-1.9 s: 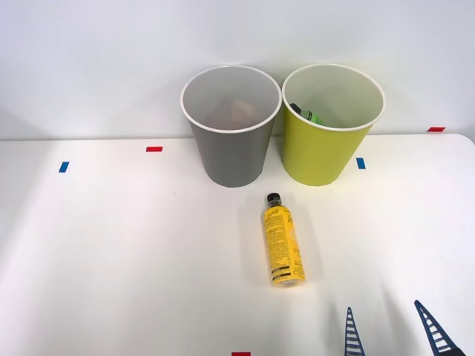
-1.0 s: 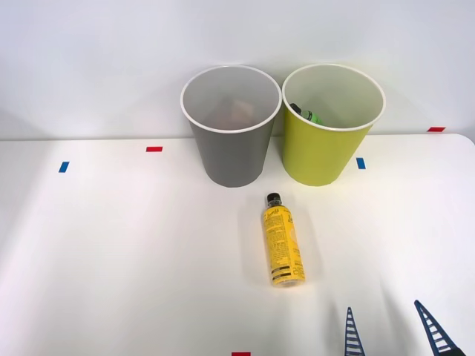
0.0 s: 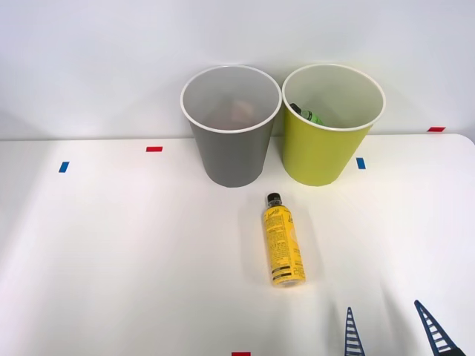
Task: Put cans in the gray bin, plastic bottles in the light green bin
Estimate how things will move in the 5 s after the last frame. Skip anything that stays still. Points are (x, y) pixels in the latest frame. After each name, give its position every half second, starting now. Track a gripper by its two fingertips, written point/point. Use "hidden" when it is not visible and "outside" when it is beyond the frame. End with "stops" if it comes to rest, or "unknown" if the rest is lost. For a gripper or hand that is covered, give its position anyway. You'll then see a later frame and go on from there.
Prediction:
robot's right gripper: (353, 311)/(415, 305) (353, 311)/(415, 305) (353, 311)/(415, 305) (350, 316)/(411, 310) (346, 312)/(403, 299) (325, 285)/(376, 270) (303, 264)/(349, 250) (279, 245)/(322, 233) (274, 231)/(319, 225) (269, 239)/(315, 234) (266, 237)/(314, 232)

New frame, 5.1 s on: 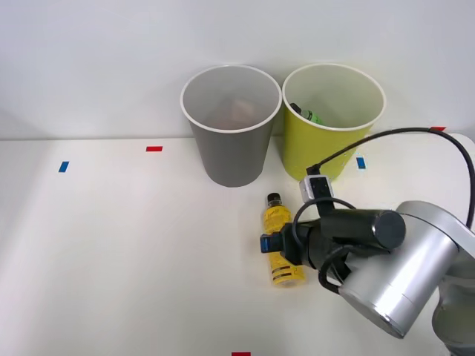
yellow plastic bottle with black cap: (282, 242) (282, 242) (282, 242) (282, 242) (282, 242) (280, 241) (281, 237) (283, 230) (276, 200) (281, 163) (296, 114)
robot's right gripper: (266, 235)/(313, 230) (262, 228)/(309, 225) (261, 232)/(307, 230) (255, 224)/(299, 223) (257, 228)/(300, 227) (262, 233)/(298, 232) (270, 231)/(278, 231) (272, 218)/(280, 216) (262, 186)/(271, 184) (264, 147)/(274, 146) (272, 95)/(283, 94)

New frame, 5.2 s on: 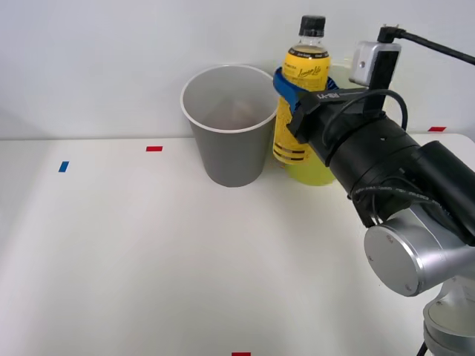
yellow plastic bottle with black cap: (301, 95) (330, 48) (346, 26) (352, 36) (348, 81) (359, 99) stops
robot's right gripper: (287, 72)/(297, 71) (320, 21)/(331, 22) (339, 0)/(349, 1) outside/(358, 2) outside/(370, 0) (321, 29)/(377, 19) (341, 83)/(400, 68) (375, 145)/(437, 131) (399, 195)/(462, 190) (414, 226)/outside (418, 236)/outside

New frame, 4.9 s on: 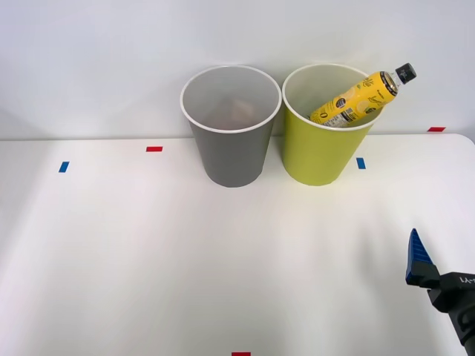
robot's right gripper: (418, 233)/outside (410, 244)/(474, 249) (387, 272)/(446, 271) (390, 321)/(456, 317) (390, 347)/(457, 344) outside stops

